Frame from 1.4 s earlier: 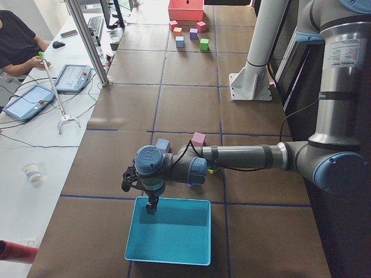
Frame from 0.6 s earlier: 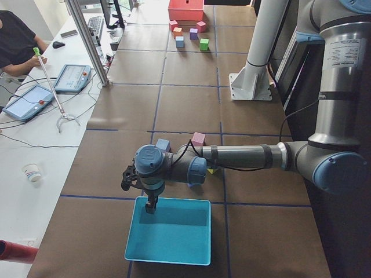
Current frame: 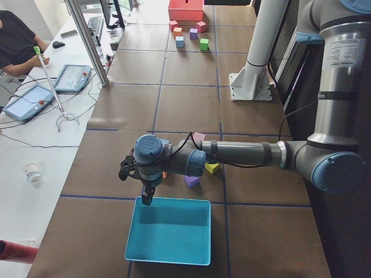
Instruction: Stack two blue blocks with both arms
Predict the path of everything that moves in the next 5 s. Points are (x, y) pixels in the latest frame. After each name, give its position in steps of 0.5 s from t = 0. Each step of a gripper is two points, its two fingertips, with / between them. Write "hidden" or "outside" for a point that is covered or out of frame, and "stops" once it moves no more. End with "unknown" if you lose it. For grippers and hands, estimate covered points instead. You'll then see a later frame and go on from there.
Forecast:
light blue block: (180, 42) (180, 42) (180, 42) (180, 42) (180, 42) (180, 42) (180, 42) (179, 42) (176, 43) (173, 47) (177, 65)
robot's left gripper: (150, 201)/(157, 181) (150, 193)/(156, 173) (150, 187)/(157, 168) (152, 179)/(158, 161) stops
robot's right gripper: (186, 3)/outside (183, 2)/outside (178, 12)/(177, 8) (177, 28)/(177, 23) (178, 37)/(178, 32) (179, 42)/(179, 36) (180, 44)/(180, 38) (180, 45)/(180, 40) (178, 42)/(178, 39) (174, 48)/(174, 44) (177, 71)/(177, 66)

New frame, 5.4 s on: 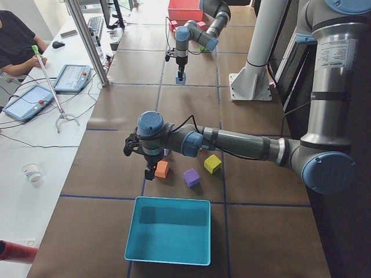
light blue block: (163, 147) (163, 147) (163, 147) (163, 147) (163, 147) (163, 147) (163, 147) (163, 147) (163, 147) (163, 140) (164, 133)
robot's left gripper: (153, 177)/(159, 159) (153, 178)/(159, 160) (153, 177)/(159, 159) (152, 175)/(158, 157) (152, 157)/(158, 140) (154, 140)/(161, 126) (154, 147)/(160, 133) (157, 149)/(163, 136) (161, 152)/(166, 140) (162, 153)/(167, 141) (164, 149)/(167, 142)
robot's right gripper: (181, 81)/(182, 76) (182, 83)/(183, 78) (182, 85)/(183, 78) (181, 85)/(182, 77) (176, 76)/(178, 68) (173, 59)/(175, 51) (172, 43)/(173, 35) (171, 29)/(171, 22) (168, 23)/(169, 16) (168, 17)/(168, 11) (169, 10)/(169, 4)

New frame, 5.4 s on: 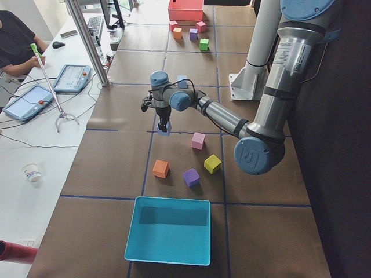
light blue block: (164, 128) (168, 105) (172, 83) (178, 76) (182, 73) stops
robot's left gripper: (165, 133)/(167, 126) (167, 105)/(169, 99) (173, 85)/(174, 79) (180, 77)/(180, 72) (182, 76)/(183, 71) (182, 76)/(183, 72) (183, 76)/(183, 72) (182, 76)/(183, 70) (182, 76)/(183, 67) (177, 73)/(178, 64) (170, 82)/(172, 72)
robot's right gripper: (174, 3)/outside outside outside (187, 2)/outside stops

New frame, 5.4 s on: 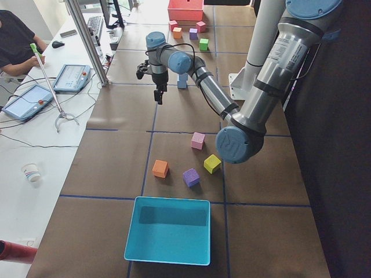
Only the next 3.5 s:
robot's left gripper: (161, 105)/(165, 93) (149, 153)/(157, 137) (155, 196)/(162, 176) (160, 206)/(165, 186) (162, 206)/(166, 185) (164, 203)/(167, 182) stops

